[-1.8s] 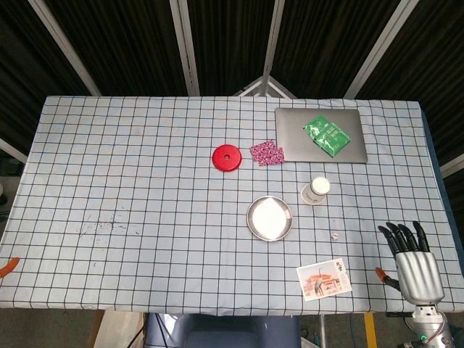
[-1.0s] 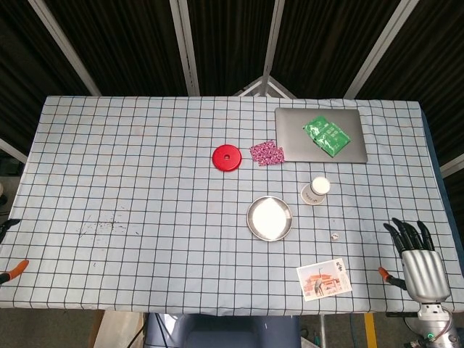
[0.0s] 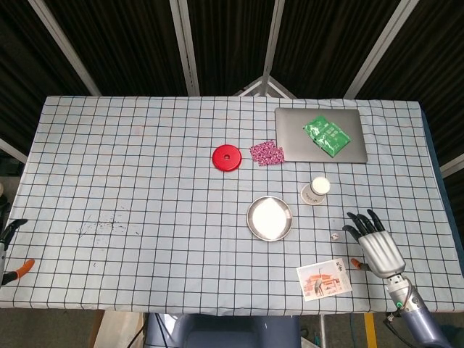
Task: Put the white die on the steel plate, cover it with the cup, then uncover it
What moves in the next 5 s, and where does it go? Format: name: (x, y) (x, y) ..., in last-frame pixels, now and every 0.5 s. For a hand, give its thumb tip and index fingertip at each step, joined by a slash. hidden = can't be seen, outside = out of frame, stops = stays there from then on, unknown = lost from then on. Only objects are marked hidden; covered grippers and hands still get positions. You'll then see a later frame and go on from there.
white die: (334, 236) (334, 236) (334, 236) (334, 236) (334, 236) (334, 236) (334, 236) (334, 236) (334, 236) (335, 233) (317, 220)
left robot hand: (34, 260)/(28, 220) (37, 260)/(32, 220) (39, 260)/(34, 220) (40, 260)/(35, 220) (41, 260)/(37, 220) stops
right robot hand: (352, 260)/(343, 228) (348, 254)/(334, 224) (338, 250)/(326, 226) (333, 245)/(324, 226) (334, 242)/(327, 227) (335, 240)/(329, 228) (335, 239)/(331, 230) (336, 239)/(333, 232) (336, 240)/(333, 233) (337, 236)/(335, 229) (319, 223)/(317, 215)

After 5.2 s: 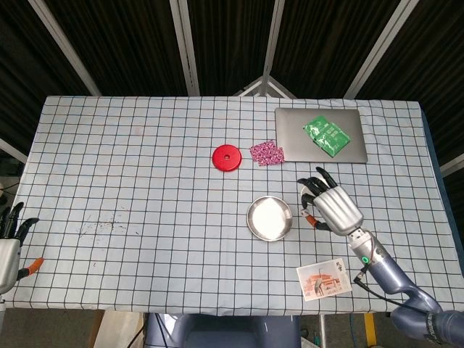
white die: (304, 212) (277, 211) (266, 213) (267, 217) stops
white paper cup: (315, 191) (315, 191) (315, 191) (315, 191) (315, 191) (315, 191) (315, 191) (316, 192) (317, 192) (317, 193) (307, 197)
right robot hand: (307, 216)/(304, 207) (279, 214)/(276, 206) (270, 216)/(266, 207) (273, 222)/(266, 209) (278, 221)/(262, 191) (303, 203)/(291, 168) (317, 205)/(307, 174) (317, 200)/(309, 177) (321, 199)/(315, 179) (322, 199)/(316, 180) (312, 203)/(306, 184)

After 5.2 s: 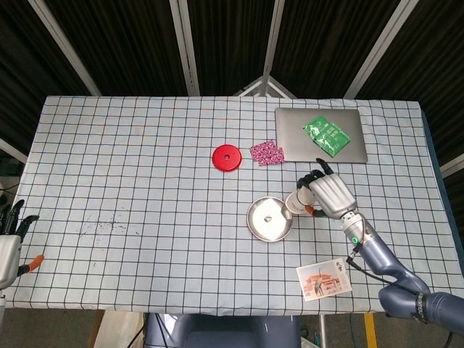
round steel plate: (270, 218) (270, 218) (270, 218) (270, 218) (270, 218) (269, 218) (270, 217) (272, 220) (265, 229) (262, 225) (271, 223)
white paper cup: (300, 200) (285, 207) (277, 211) (273, 216) (271, 217) (269, 212) (270, 209) (272, 217) (260, 228) (257, 219) (273, 220)
right robot hand: (306, 207)/(299, 187) (291, 214)/(282, 195) (282, 219)/(273, 200) (277, 224)/(268, 205) (275, 224)/(265, 206) (273, 220)/(264, 201) (274, 216)/(265, 198) (277, 225)/(268, 207) (264, 235)/(254, 217) (260, 227)/(251, 209) (277, 229)/(268, 211)

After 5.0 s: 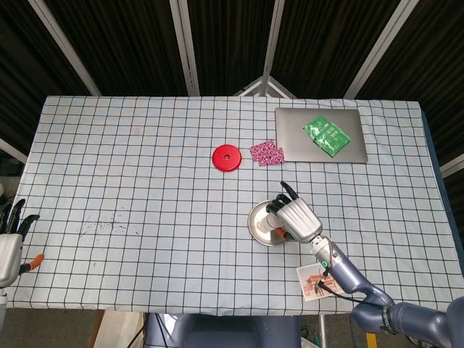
round steel plate: (271, 223) (270, 232) (267, 229) (276, 223) (278, 231) (276, 236) stops
white paper cup: (273, 220) (268, 237) (264, 227) (278, 219) (279, 233) (271, 228) (285, 201) (314, 187) (328, 189) (330, 192) (330, 192)
right robot hand: (277, 229)/(268, 211) (270, 246)/(260, 228) (267, 236)/(257, 218) (282, 226)/(274, 208) (281, 242)/(272, 224) (273, 237)/(264, 219) (286, 211)/(279, 192) (314, 196)/(309, 177) (327, 199)/(323, 176) (329, 206)/(322, 171) (349, 226)/(345, 182)

